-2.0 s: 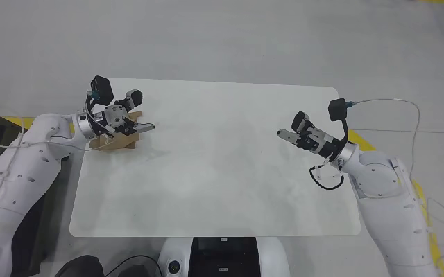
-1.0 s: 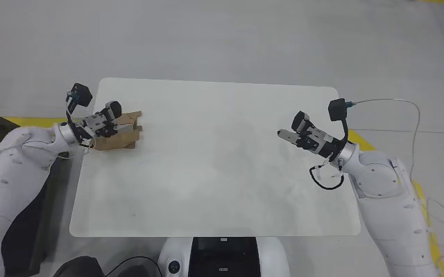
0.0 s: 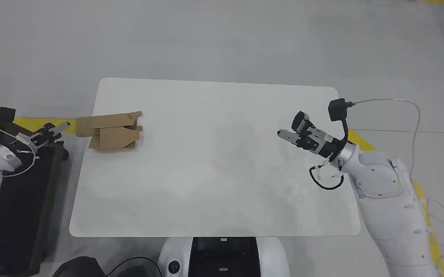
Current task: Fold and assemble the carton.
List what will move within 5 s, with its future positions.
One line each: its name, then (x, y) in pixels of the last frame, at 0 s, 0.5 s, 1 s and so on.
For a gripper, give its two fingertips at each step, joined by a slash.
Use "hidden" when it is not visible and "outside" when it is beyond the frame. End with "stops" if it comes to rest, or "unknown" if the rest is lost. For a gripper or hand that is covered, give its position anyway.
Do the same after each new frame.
brown cardboard carton: (112, 130) (112, 130) (112, 130) (115, 130) (108, 116) (121, 96) (152, 94) (186, 104) (214, 114) (215, 118) (217, 123)
robot's left gripper: (56, 128)/(68, 124) (68, 138)/(81, 128) (76, 130)/(84, 123) (82, 128)/(86, 125) (74, 116)/(74, 116) (76, 81)/(76, 81) (124, 68)/(124, 68) (162, 78)/(162, 78) (182, 86)/(182, 86) (179, 87)/(179, 87) (183, 96)/(183, 96)
robot's right gripper: (278, 134)/(292, 118) (278, 134)/(292, 118) (278, 134)/(291, 118) (278, 134)/(292, 118) (278, 134)/(292, 118) (278, 134)/(292, 118) (278, 134)/(292, 118) (278, 134)/(291, 118) (278, 134)/(291, 118) (275, 136)/(278, 126) (257, 151)/(253, 144)

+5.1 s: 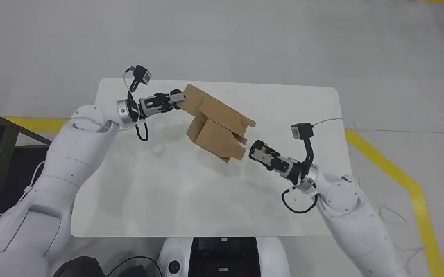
brown cardboard carton: (217, 124) (226, 125) (228, 123) (225, 129) (223, 134) (220, 139) (215, 139) (214, 139) (219, 136) (221, 134) (224, 132)
robot's left gripper: (186, 97)/(186, 97) (195, 98)/(195, 98) (196, 97)/(196, 97) (193, 97)/(193, 96) (164, 85)/(162, 79) (187, 95)/(181, 96) (192, 100)/(187, 103) (203, 107)/(201, 109) (194, 105)/(187, 101) (192, 119)/(178, 104) (202, 127)/(189, 113)
robot's right gripper: (254, 154)/(249, 147) (245, 156)/(239, 150) (241, 142)/(239, 142) (246, 133)/(246, 133) (251, 132)/(251, 132) (239, 148)/(238, 148) (237, 146)/(237, 147) (232, 147)/(231, 147) (236, 143)/(236, 143) (242, 143)/(242, 143) (240, 140)/(239, 140)

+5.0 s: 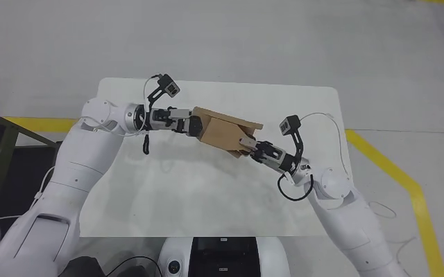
brown cardboard carton: (224, 132) (223, 133) (223, 134) (227, 135) (228, 136) (227, 136) (225, 135) (220, 133) (218, 133) stops
robot's left gripper: (202, 127)/(189, 113) (201, 128)/(190, 115) (203, 130)/(193, 117) (204, 138)/(197, 124) (204, 140)/(199, 123) (206, 139)/(199, 119) (208, 139)/(196, 112) (210, 132)/(203, 118) (210, 133)/(207, 125) (212, 135)/(211, 130) (213, 134)/(212, 133)

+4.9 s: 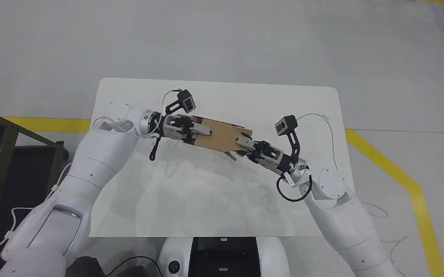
brown cardboard carton: (216, 134) (211, 129) (209, 127) (210, 128) (207, 121) (212, 124) (218, 133) stops
robot's left gripper: (213, 135)/(212, 132) (207, 128)/(207, 127) (205, 125)/(205, 125) (205, 127)/(205, 127) (203, 121)/(202, 121) (203, 119)/(203, 118) (211, 131)/(211, 130) (214, 132)/(213, 132) (216, 136)/(216, 136) (213, 130)/(213, 130) (212, 134)/(212, 134)
robot's right gripper: (236, 140)/(236, 140) (248, 130)/(239, 139) (265, 125)/(246, 142) (268, 120)/(247, 137) (270, 122)/(252, 140) (254, 135)/(244, 151) (249, 134)/(238, 149) (244, 135)/(234, 150) (242, 135)/(232, 150) (248, 131)/(236, 147) (272, 118)/(250, 135)

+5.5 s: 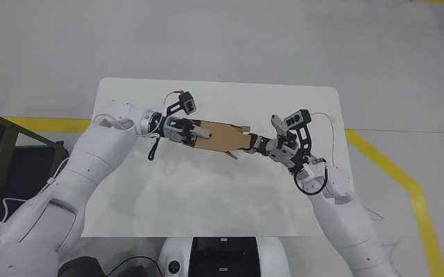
brown cardboard carton: (217, 136) (220, 146) (222, 155) (219, 152) (213, 138) (216, 127) (214, 126) (217, 130) (215, 129) (214, 120) (214, 116)
robot's left gripper: (212, 136)/(212, 136) (216, 143)/(216, 142) (218, 155)/(218, 155) (216, 153)/(216, 152) (209, 138)/(209, 138) (211, 127)/(211, 127) (211, 126)/(211, 126) (218, 137)/(218, 137) (214, 129)/(214, 129) (213, 121)/(213, 121) (212, 116)/(212, 116)
robot's right gripper: (275, 117)/(242, 138) (272, 116)/(239, 137) (275, 115)/(243, 134) (277, 114)/(243, 134) (286, 113)/(248, 132) (286, 112)/(248, 131) (280, 113)/(245, 132) (271, 110)/(235, 129) (283, 105)/(246, 123) (267, 116)/(232, 136) (277, 109)/(238, 128)

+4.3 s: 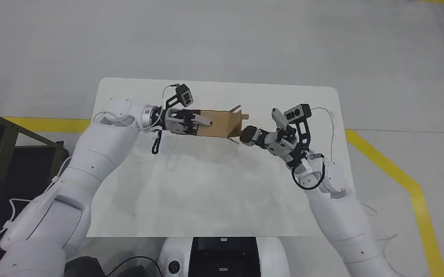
brown cardboard carton: (214, 123) (214, 116) (213, 118) (215, 117) (218, 116) (216, 122) (217, 132) (219, 137) (221, 143) (222, 146) (224, 150)
robot's left gripper: (213, 124)/(213, 124) (213, 116)/(213, 115) (211, 118)/(211, 118) (214, 118)/(214, 117) (216, 117)/(216, 116) (206, 116)/(206, 116) (213, 132)/(213, 131) (213, 143)/(213, 143) (214, 143)/(214, 143) (217, 147)/(217, 146) (220, 149)/(220, 149)
robot's right gripper: (276, 110)/(241, 130) (260, 120)/(226, 141) (274, 110)/(242, 129) (266, 115)/(233, 134) (253, 120)/(223, 139) (269, 127)/(245, 147) (267, 148)/(253, 163) (263, 156)/(255, 167) (261, 159)/(256, 168) (257, 156)/(253, 164) (250, 154)/(245, 162)

